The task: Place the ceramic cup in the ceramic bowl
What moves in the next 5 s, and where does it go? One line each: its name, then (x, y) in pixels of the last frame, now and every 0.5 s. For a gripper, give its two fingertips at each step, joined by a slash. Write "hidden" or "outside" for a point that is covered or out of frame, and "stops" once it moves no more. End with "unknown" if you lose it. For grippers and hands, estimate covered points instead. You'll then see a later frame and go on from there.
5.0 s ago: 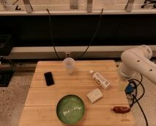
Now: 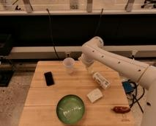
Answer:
translucent white cup: (69, 65) (70, 66) (70, 67) (70, 68) (70, 69) (71, 70) (71, 71) (71, 72) (72, 73) (72, 74) (72, 75)
robot's right gripper: (89, 74)/(79, 61) (87, 73)/(77, 62) (85, 74)/(74, 63) (84, 75)/(72, 65) (83, 76)/(71, 67) (83, 76)/(71, 67) (81, 75)/(72, 69) (78, 73)/(75, 71) (77, 74)/(75, 73) (77, 75)/(76, 75) (77, 77)/(76, 76)

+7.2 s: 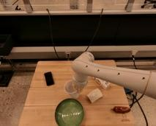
translucent white cup: (72, 89) (71, 93) (72, 89) (72, 88) (71, 94) (70, 102) (68, 109) (67, 113) (67, 112) (68, 113) (68, 113)
green ceramic bowl: (69, 114) (68, 117) stops
robot's right gripper: (79, 93)/(77, 92) (78, 97)/(77, 96) (79, 92)/(77, 91) (79, 92)/(77, 91) (80, 98)/(78, 97) (79, 106)/(77, 105) (78, 113)/(76, 113) (78, 116)/(73, 115) (83, 116)/(67, 114) (86, 115)/(66, 112) (88, 112)/(68, 109)

